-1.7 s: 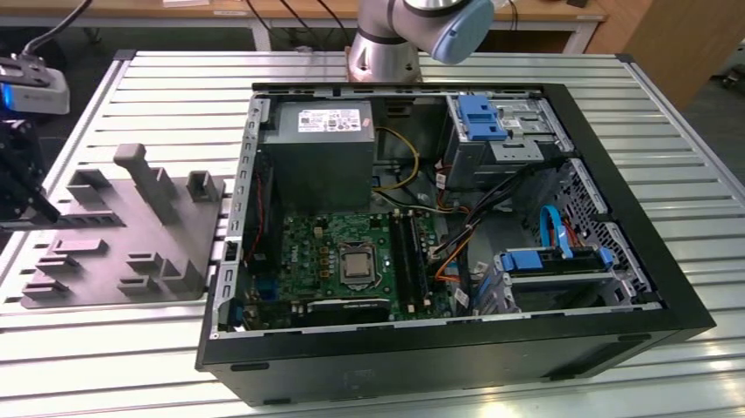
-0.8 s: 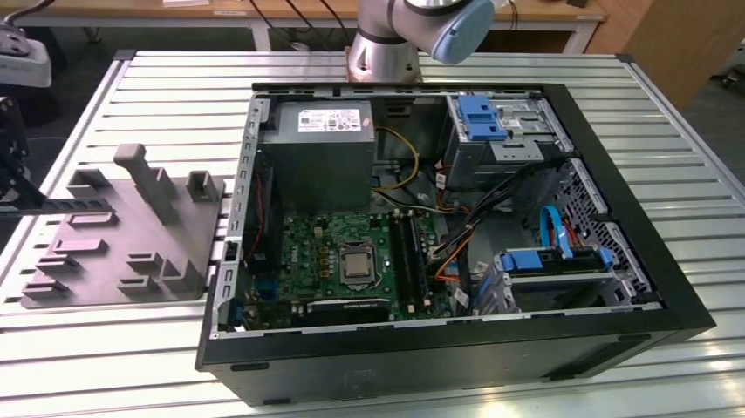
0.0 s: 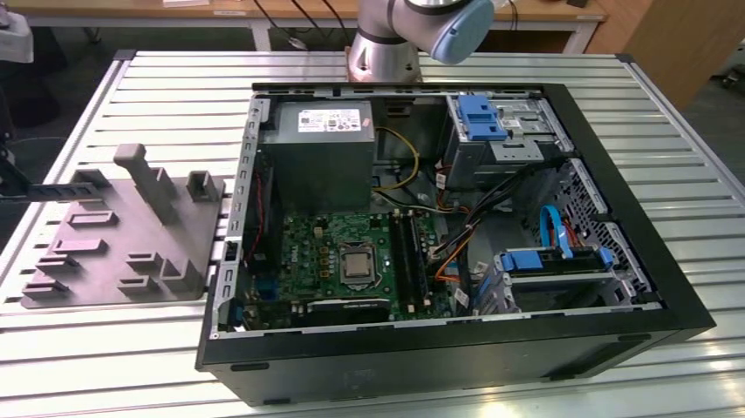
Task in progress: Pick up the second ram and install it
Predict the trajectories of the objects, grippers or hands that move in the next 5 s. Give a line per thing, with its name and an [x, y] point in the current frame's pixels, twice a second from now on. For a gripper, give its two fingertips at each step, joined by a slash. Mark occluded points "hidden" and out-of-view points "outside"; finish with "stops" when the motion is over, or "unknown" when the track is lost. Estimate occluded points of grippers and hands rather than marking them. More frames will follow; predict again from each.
blue RAM stick: [28, 193] [22, 185] [15, 176] [9, 168] [3, 160] [5, 157] [13, 156] [22, 156] [35, 156] [51, 156] [70, 156]
gripper: [35, 201]/[33, 203] [24, 192]/[23, 194] [17, 185]/[15, 188] [10, 179]/[8, 181] [1, 171]/outside outside [2, 168]/[0, 170] [19, 167]/[17, 170] [38, 167]/[36, 169] [56, 166]/[54, 169] [76, 166]/[75, 168]

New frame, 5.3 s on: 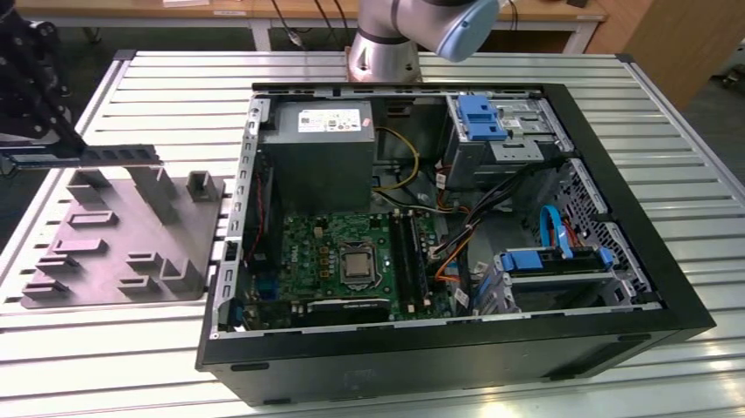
blue RAM stick: [83, 156] [104, 156] [125, 156] [148, 156] [172, 157] [194, 157] [220, 157] [245, 158] [270, 158] [295, 158] [318, 159]
gripper: [88, 166]/[87, 168] [110, 165]/[110, 168] [132, 165]/[131, 168] [154, 165]/[153, 168] [178, 165]/[177, 167] [202, 165]/[201, 167] [226, 165]/[225, 167] [249, 165]/[249, 167] [273, 165]/[273, 167] [296, 165]/[296, 167] [320, 165]/[320, 167]

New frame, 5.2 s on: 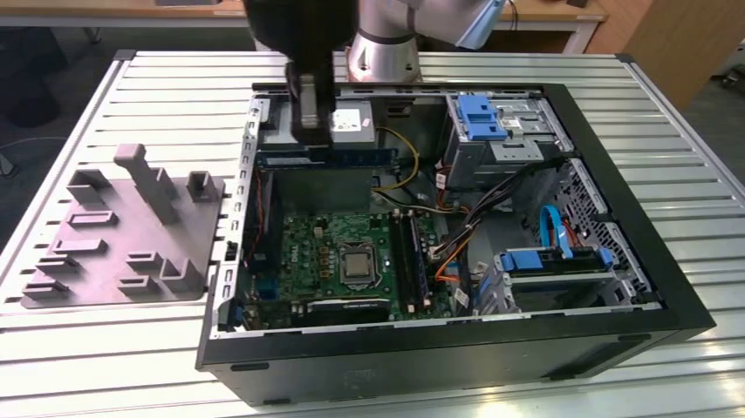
blue RAM stick: [327, 159] [350, 160] [369, 160] [371, 160] [371, 162] [371, 165] [371, 168] [370, 174] [369, 181] [369, 187] [369, 191]
gripper: [329, 165]/[329, 167] [352, 165]/[352, 167] [368, 165]/[368, 167] [369, 165]/[369, 167] [369, 167]/[369, 169] [369, 170]/[369, 172] [369, 173]/[370, 175] [370, 180]/[370, 182] [370, 187]/[370, 189] [370, 193]/[370, 195] [371, 197]/[371, 199]

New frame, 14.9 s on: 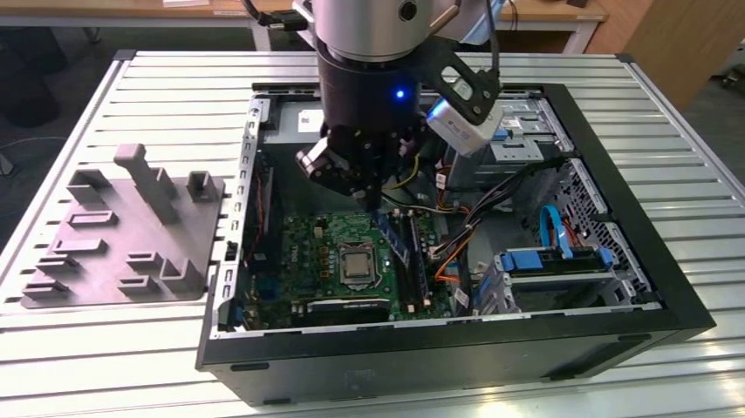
blue RAM stick: [374, 210] [374, 211] [373, 212] [371, 212] [372, 213] [373, 214] [375, 215] [383, 216] stops
gripper: [375, 211]/[373, 212] [375, 212]/[372, 213] [375, 213]/[372, 214] [374, 213]/[372, 214] [374, 214]/[371, 215] [374, 215]/[371, 215] [380, 215]/[377, 216] [386, 216]/[384, 216] [389, 216]/[386, 216] stops

